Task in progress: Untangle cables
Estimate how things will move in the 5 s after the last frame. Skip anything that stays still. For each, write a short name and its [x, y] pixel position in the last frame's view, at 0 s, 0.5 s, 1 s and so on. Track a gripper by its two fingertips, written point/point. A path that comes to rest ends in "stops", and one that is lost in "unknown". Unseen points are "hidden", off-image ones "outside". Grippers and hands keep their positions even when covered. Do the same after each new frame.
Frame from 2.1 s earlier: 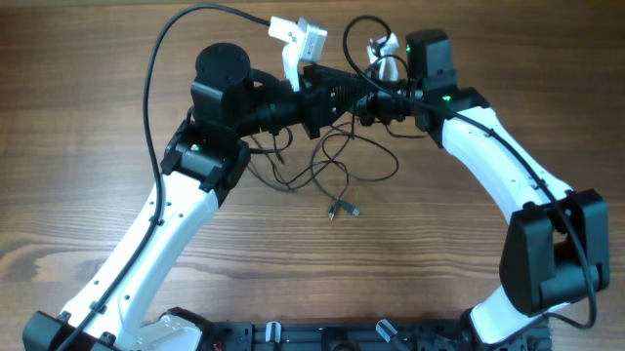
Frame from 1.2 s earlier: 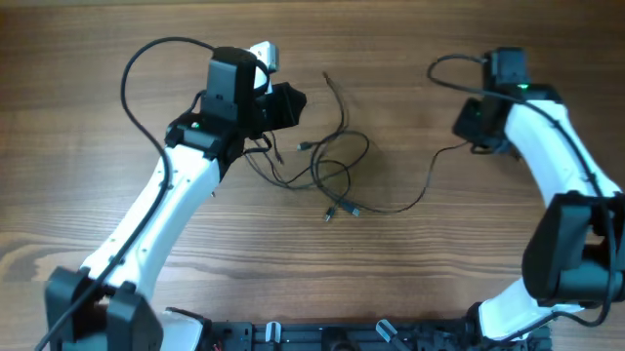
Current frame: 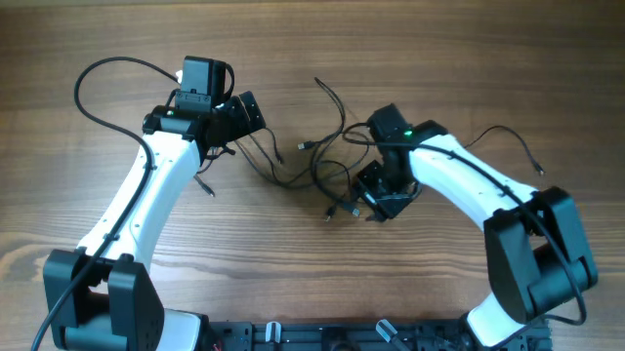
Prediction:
long black USB cable: [400, 152] [400, 151] [400, 149] [405, 130] [442, 96] [507, 111] [508, 121] [520, 134] [533, 147] [533, 153] [529, 160]
robot's right gripper: [354, 205]/[368, 220] [358, 200]/[367, 219] [370, 204]/[371, 207] [381, 143]/[381, 143] [568, 15]/[569, 15] outside outside [606, 86]/[606, 86] [579, 138]/[605, 179] [574, 96]/[575, 96] [528, 161]/[532, 167]

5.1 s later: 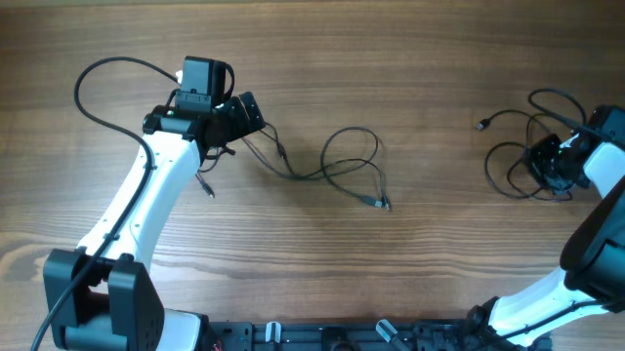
thin black USB cable: [282, 159] [282, 159] [282, 159] [282, 159] [282, 159] [282, 159] [284, 160] [340, 94] [356, 79] [359, 82] [351, 77]
robot's left gripper: [211, 132]/[254, 114] [211, 132]/[254, 114] [211, 132]/[254, 114] [137, 138]/[175, 107] [134, 141]/[171, 109] [134, 141]/[171, 109] [134, 141]/[171, 109] [134, 141]/[171, 109] [135, 141]/[171, 108] [186, 118]/[222, 101] [305, 134]/[331, 157]
robot's right gripper: [525, 162]/[530, 169] [428, 114]/[454, 128] [278, 156]/[308, 143] [243, 168]/[263, 154] [273, 162]/[294, 150] [293, 174]/[313, 156] [312, 178]/[316, 171] [337, 36]/[338, 36] outside [382, 1]/[382, 1] [382, 1]/[383, 1]

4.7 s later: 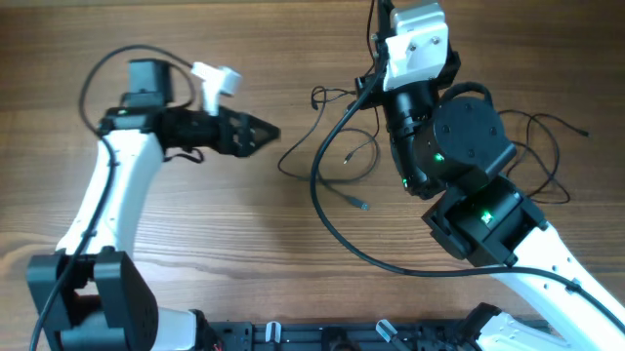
thin black USB cable: [359, 83] [345, 73] [370, 71] [452, 83] [506, 113] [494, 126] [501, 125] stops
dark cable with blue-grey plug: [328, 156] [309, 156] [300, 159] [304, 168] [308, 171] [305, 169] [307, 161] [309, 164] [309, 164] [322, 164] [322, 170]
robot's left gripper: [255, 122]/[280, 133] [311, 148]/[315, 150] [209, 143]/[209, 143] [233, 133]/[233, 133] [314, 142]/[325, 143] [276, 116]/[314, 112] [200, 135]/[237, 113] stops
robot's right gripper: [382, 1]/[383, 1] [382, 1]/[383, 1] outside outside [501, 54]/[504, 55] [433, 76]/[456, 84] [298, 117]/[320, 122] [313, 149]/[326, 154] [314, 150]/[315, 151] [350, 165]/[370, 171] [350, 167]/[351, 167]

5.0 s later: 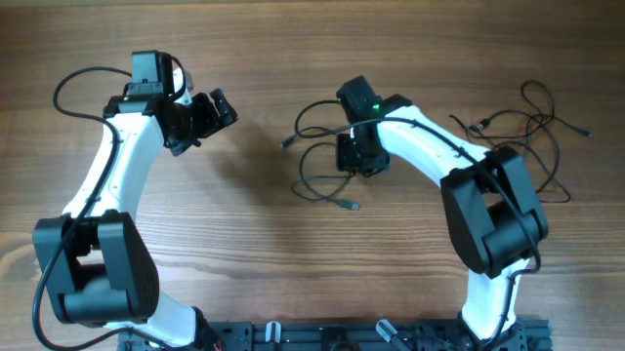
dark cable with blue-grey plug: [322, 170] [381, 117] [365, 142] [357, 156] [360, 161] [361, 168] [360, 163] [360, 137] [361, 112] [425, 93] [445, 88]
robot's right gripper: [350, 167]/[351, 167] [455, 31]/[455, 31] [346, 136]/[372, 129] [340, 187]/[367, 186] [356, 171]/[404, 164] [348, 182]/[377, 184] [328, 169]/[352, 170] [318, 171]/[330, 165] [330, 162]/[331, 161] [440, 80]/[443, 80] [414, 107]/[460, 101]

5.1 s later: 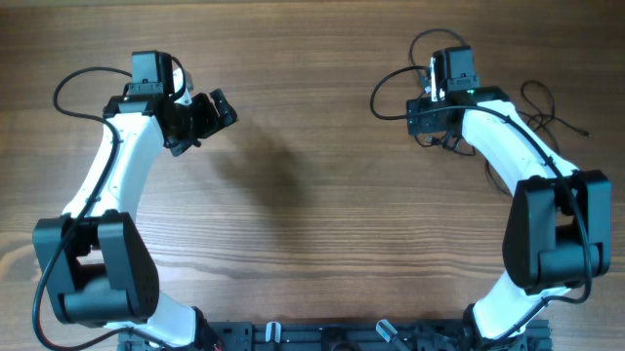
robot's left gripper: [198, 136]/[235, 114] [198, 136]/[235, 114] [196, 132]/[234, 110] [240, 65]/[286, 77] [242, 140]/[283, 152] [227, 214]/[267, 216] [185, 189]/[234, 192] [168, 186]/[219, 186] stops
robot's right gripper: [417, 117]/[463, 111] [416, 109]/[461, 104] [415, 109]/[461, 103] [415, 109]/[461, 103] [415, 109]/[461, 103] [415, 109]/[461, 103] [415, 109]/[461, 103] [415, 109]/[461, 103] [416, 106]/[462, 101] [510, 52]/[591, 53] [540, 171]/[621, 179]

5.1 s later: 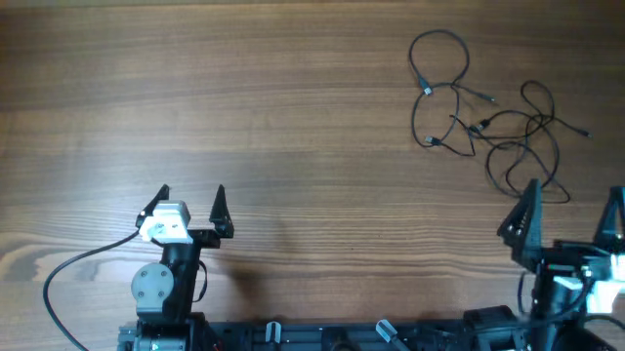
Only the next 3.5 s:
robot's right gripper: [535, 177]/[614, 183] [470, 169]/[522, 168] [436, 184]/[488, 176] stops

